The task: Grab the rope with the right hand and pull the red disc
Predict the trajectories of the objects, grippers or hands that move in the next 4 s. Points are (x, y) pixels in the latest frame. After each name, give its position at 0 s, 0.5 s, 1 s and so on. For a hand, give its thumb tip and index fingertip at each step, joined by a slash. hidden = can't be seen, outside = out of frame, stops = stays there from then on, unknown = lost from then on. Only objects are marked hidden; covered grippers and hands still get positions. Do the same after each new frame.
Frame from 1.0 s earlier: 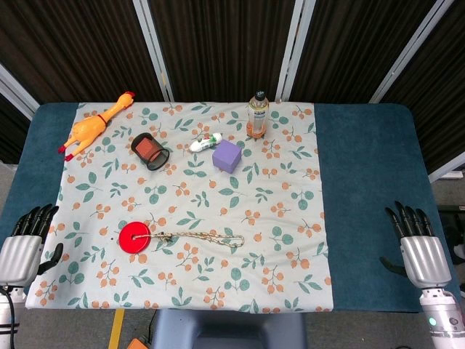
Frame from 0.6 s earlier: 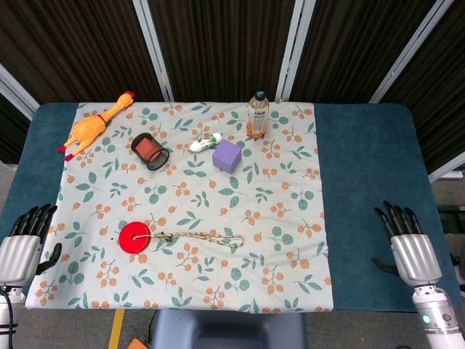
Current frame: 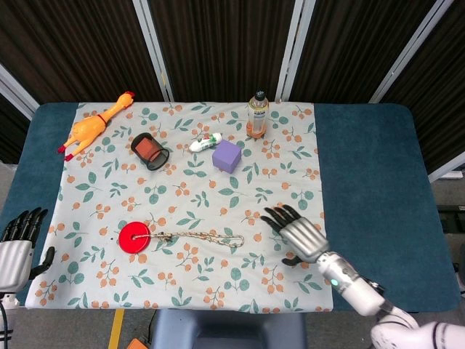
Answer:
red disc: (134, 238) (134, 238) (134, 238) (137, 238) (146, 238) (170, 239) (261, 233) (293, 229) (293, 229)
braided beige rope: (190, 237) (190, 237) (190, 237) (194, 243) (202, 246) (221, 239) (318, 217) (331, 218) (314, 225)
left robot hand: (52, 247)/(47, 210) (42, 250)/(36, 212) (41, 250)/(34, 213) (40, 251)/(34, 214) (39, 252)/(33, 214) (40, 251)/(33, 214) (49, 249)/(43, 213) stops
right robot hand: (283, 260)/(262, 217) (250, 265)/(225, 228) (250, 273)/(223, 236) (249, 273)/(224, 236) (248, 265)/(229, 234) (272, 239)/(267, 232) (369, 209)/(365, 202) (360, 211)/(356, 201) (294, 220)/(288, 203)

